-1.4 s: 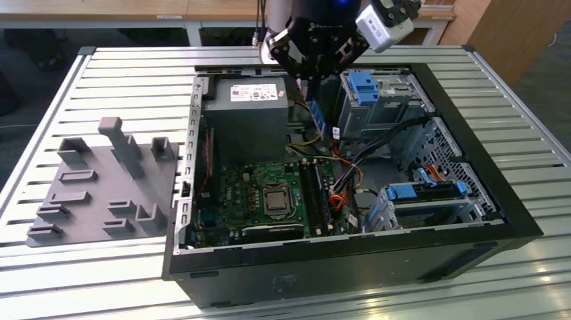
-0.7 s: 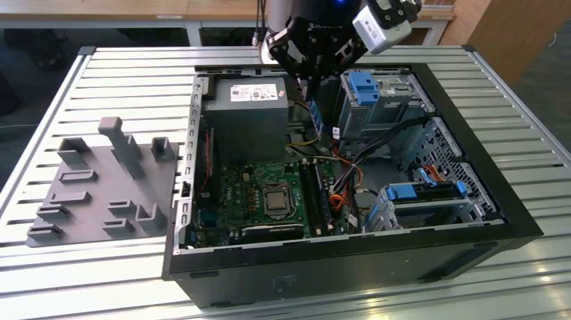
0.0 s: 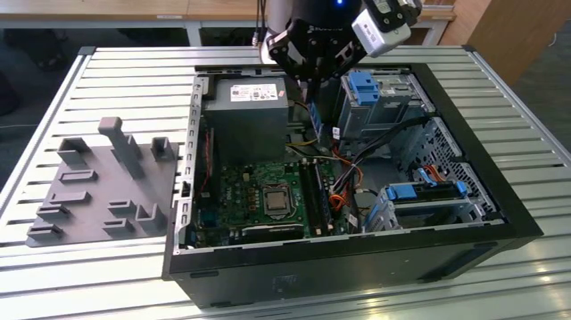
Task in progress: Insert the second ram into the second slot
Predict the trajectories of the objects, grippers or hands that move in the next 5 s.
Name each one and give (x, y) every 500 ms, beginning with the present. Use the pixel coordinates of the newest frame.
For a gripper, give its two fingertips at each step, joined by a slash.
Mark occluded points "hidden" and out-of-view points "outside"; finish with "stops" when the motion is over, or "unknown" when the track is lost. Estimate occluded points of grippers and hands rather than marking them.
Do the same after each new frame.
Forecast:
blue RAM stick: (312, 110) (313, 112) (313, 115) (313, 117) (313, 120) (312, 122) (313, 124) (313, 126) (314, 127) stops
gripper: (313, 99)/(310, 99) (313, 102)/(311, 102) (313, 104)/(311, 104) (313, 107)/(311, 107) (313, 109)/(311, 109) (313, 111)/(310, 111) (313, 113)/(310, 113) (313, 117)/(311, 117) (314, 118)/(312, 118) stops

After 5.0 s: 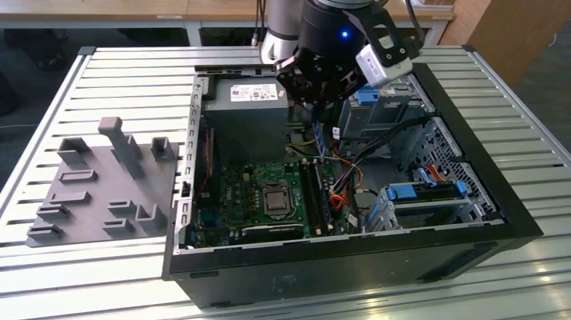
blue RAM stick: (318, 129) (319, 129) (319, 130) (319, 132) (319, 132) (318, 133) (318, 134) (318, 135) (318, 137) (318, 139) (318, 142)

